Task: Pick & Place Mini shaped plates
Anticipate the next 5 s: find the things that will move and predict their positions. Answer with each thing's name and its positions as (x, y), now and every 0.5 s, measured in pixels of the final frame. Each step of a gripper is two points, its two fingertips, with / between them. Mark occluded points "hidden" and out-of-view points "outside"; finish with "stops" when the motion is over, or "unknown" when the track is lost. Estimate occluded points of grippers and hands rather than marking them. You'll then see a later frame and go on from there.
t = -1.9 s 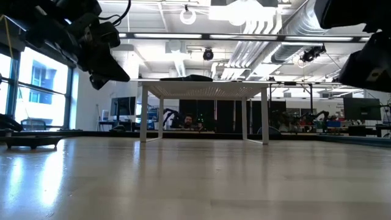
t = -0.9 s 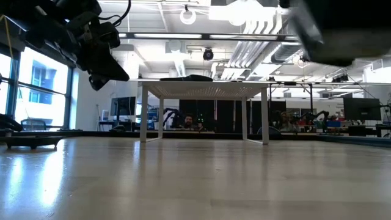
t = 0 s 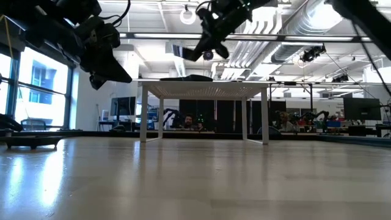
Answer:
small black angular plate: (185, 53) (183, 63) (181, 72) (180, 80) stops
robot's left gripper: (131, 80)/(131, 80) (132, 81)/(132, 81) (132, 81)/(132, 81) (132, 82)/(132, 81) (130, 84)/(130, 84) (120, 85)/(120, 85) (30, 82)/(26, 79) outside outside outside outside
robot's right gripper: (196, 49)/(196, 49) (189, 63)/(189, 63) (188, 63)/(189, 64) (189, 53)/(189, 53) (168, 26)/(168, 26) (195, 24)/(195, 24) (247, 27)/(247, 27) (251, 28)/(251, 28) stops

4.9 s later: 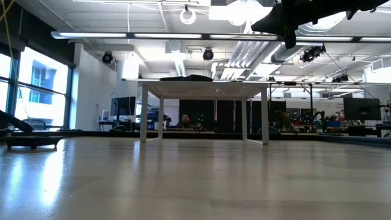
small black rounded plate: hidden (93, 11) (155, 41) (185, 56) (194, 67) (194, 73) (196, 78) stops
robot's left gripper: outside (81, 30)/(81, 30) (146, 51)/(146, 51) (175, 62)/(175, 62) (180, 70)/(180, 69) (177, 72)/(180, 70) (184, 75)/(187, 72) (169, 55)/(170, 54) (120, 54)/(120, 54) (88, 94)/(88, 93) (70, 113)/(62, 110)

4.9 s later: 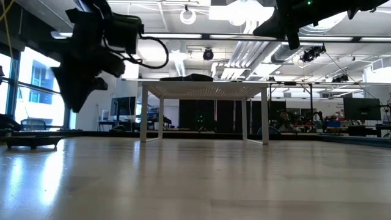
black rectangular footed plate: (32, 142) (32, 142) (32, 142) (34, 142) (36, 139) (75, 110) (181, 99) (191, 130) (206, 138) (221, 145) (221, 145)
robot's left gripper: (76, 111)/(69, 108) (73, 122)/(63, 120) (67, 133)/(57, 132) (57, 143)/(52, 142) (54, 139)/(54, 139) (84, 106)/(84, 106) (178, 100)/(178, 100) (180, 127)/(180, 127) (204, 137)/(205, 137) (199, 136)/(209, 128) (176, 80)/(177, 80)

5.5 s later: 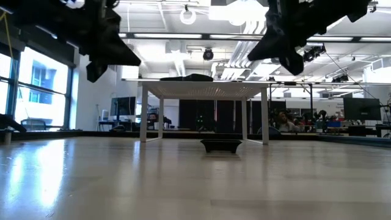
black rectangular footed plate: (221, 145) (221, 145) (222, 145) (219, 122) (216, 84) (223, 77) (226, 76) (229, 78) (230, 79) stops
robot's left gripper: (141, 64)/(141, 63) (116, 61)/(116, 61) (113, 60)/(113, 60) (115, 63)/(115, 63) (126, 57)/(126, 57) (127, 62)/(127, 62) (128, 63)/(128, 63) (128, 63)/(128, 63) (128, 63)/(128, 63) (128, 63)/(128, 63) (127, 58)/(127, 58)
robot's right gripper: (248, 57)/(248, 57) (240, 103)/(247, 112) (229, 142)/(236, 148) (229, 141)/(230, 141) (222, 60)/(223, 60) (240, 67)/(241, 67) (234, 79)/(235, 79) (237, 80)/(238, 81) (237, 80)/(238, 81) (236, 72)/(241, 77) (230, 47)/(231, 48)

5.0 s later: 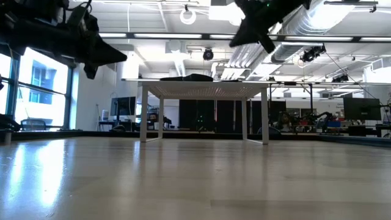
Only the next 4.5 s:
robot's left gripper: (127, 58)/(127, 58) (120, 50)/(120, 50) (120, 51)/(120, 51) (120, 52)/(120, 52) (113, 51)/(113, 51) (110, 79)/(110, 79) stops
robot's right gripper: (230, 47)/(231, 48) (232, 32)/(232, 32) (276, 45)/(276, 45) (288, 71)/(288, 71) (296, 64)/(296, 65) stops

